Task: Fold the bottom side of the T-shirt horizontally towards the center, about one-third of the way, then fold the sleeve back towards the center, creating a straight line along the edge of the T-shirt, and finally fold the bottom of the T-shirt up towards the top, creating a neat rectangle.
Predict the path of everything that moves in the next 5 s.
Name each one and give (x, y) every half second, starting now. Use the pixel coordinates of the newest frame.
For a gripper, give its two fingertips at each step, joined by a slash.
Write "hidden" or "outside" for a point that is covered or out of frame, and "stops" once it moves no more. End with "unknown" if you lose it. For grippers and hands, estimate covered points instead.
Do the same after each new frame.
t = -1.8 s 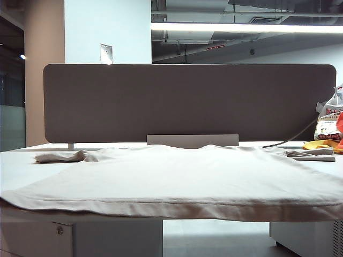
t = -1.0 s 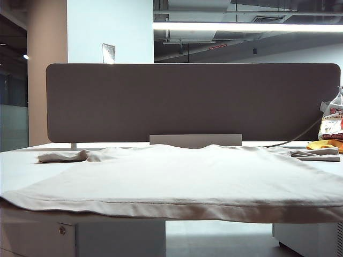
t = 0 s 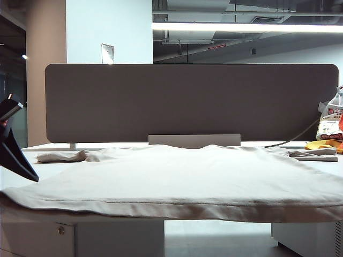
light grey T-shirt: (185, 181) (185, 181) (187, 178) (189, 171) (190, 163) (190, 157) (191, 156) (190, 160) stops
robot's left gripper: (7, 204)/(36, 181) (6, 208)/(35, 186) (9, 210)/(21, 200) (39, 171)/(41, 169) (54, 127)/(56, 126) (65, 120)/(67, 119) (77, 130)/(79, 129) (76, 144)/(94, 137) (49, 172)/(87, 158) (61, 174)/(77, 168) (66, 176)/(68, 175)
robot's right gripper: outside outside outside outside (325, 117)/(326, 119) (311, 113)/(312, 115) (299, 127)/(301, 128) (290, 124)/(305, 141) (301, 151)/(327, 173) (301, 161)/(317, 172) (315, 173)/(317, 174)

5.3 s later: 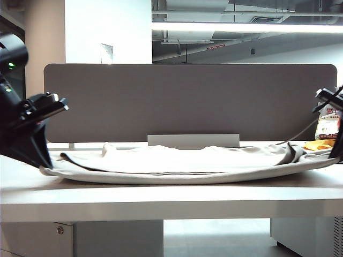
light grey T-shirt: (187, 165) (183, 173) (179, 181) stops
robot's left gripper: (48, 171)/(50, 170) (3, 192)/(5, 191) outside/(34, 174) (17, 127)/(55, 117) (5, 143)/(40, 136) (16, 157)/(48, 152) (23, 165)/(40, 163) (31, 165)/(34, 165) (44, 163)/(46, 162) (96, 147)/(98, 147) (125, 148)/(127, 148)
robot's right gripper: (329, 162)/(332, 163) outside (337, 155)/outside outside (342, 135)/outside outside outside outside outside (300, 136)/(302, 136) (264, 135)/(265, 135)

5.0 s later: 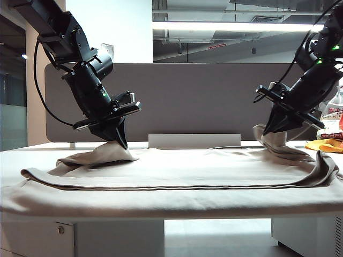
robot's left gripper: (125, 148)/(127, 148) (123, 149)/(136, 145) (124, 148)/(135, 145) (85, 121)/(93, 119) (67, 116)/(75, 114) (30, 133)/(40, 130) outside/(13, 184) outside/(10, 195) outside/(18, 185) outside/(13, 188) (0, 194)/(8, 191)
robot's right gripper: (262, 135)/(264, 135) (233, 130)/(244, 138) (226, 123)/(232, 128) (270, 117)/(271, 117) (294, 129)/(296, 130) (333, 145)/(342, 150) outside outside outside outside outside

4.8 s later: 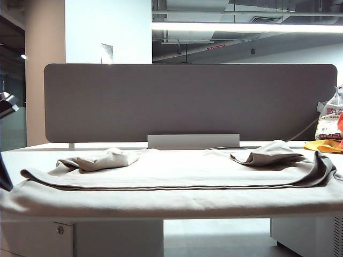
light grey T-shirt: (179, 183) (179, 183) (181, 178) (183, 159) (185, 140) (187, 133) (190, 139) (193, 145) (196, 150) (196, 155) (196, 157)
robot's left gripper: outside/(11, 189) (3, 193)/(5, 192) (29, 150)/(31, 149) (36, 124)/(38, 123) (45, 81)/(47, 80) (52, 77)/(54, 76) (76, 100)/(78, 99) (91, 117)/(92, 117) (96, 133)/(97, 132) (87, 124)/(112, 121) (113, 124)/(120, 121)
robot's right gripper: outside outside outside (335, 110)/(337, 111) (329, 81)/(331, 83) (318, 76)/(320, 78) (301, 99)/(303, 100) (292, 113)/(294, 114) (288, 127)/(289, 127) (267, 109)/(291, 124) (271, 111)/(271, 112)

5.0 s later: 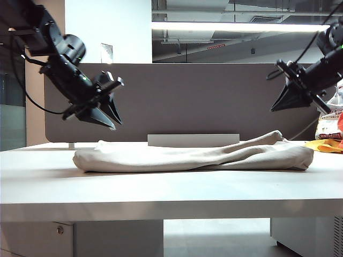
robot's left gripper: (115, 126)/(122, 123) (142, 134)/(143, 133) (135, 161)/(137, 160) (134, 164)/(136, 164) (125, 167)/(127, 167) (113, 167)/(115, 167) (115, 164)/(116, 164) (143, 142)/(158, 136) (116, 74)/(119, 73) (79, 39)/(82, 39) (43, 44)/(46, 43)
robot's right gripper: (271, 110)/(271, 110) (270, 137)/(271, 138) (264, 140)/(265, 140) (267, 162)/(269, 163) (282, 168)/(283, 169) (295, 169)/(296, 169) (273, 131)/(274, 132) (259, 134)/(260, 135) (267, 101)/(268, 102) (278, 47)/(279, 48) (303, 53)/(304, 54)

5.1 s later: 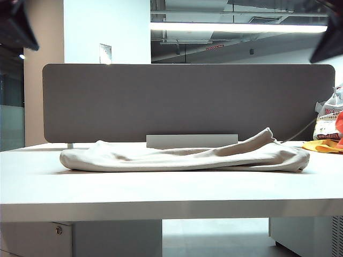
robot's left gripper: (32, 48)/(35, 47) outside outside outside outside outside stops
robot's right gripper: (311, 62)/(312, 62) outside outside outside outside outside outside outside outside outside outside

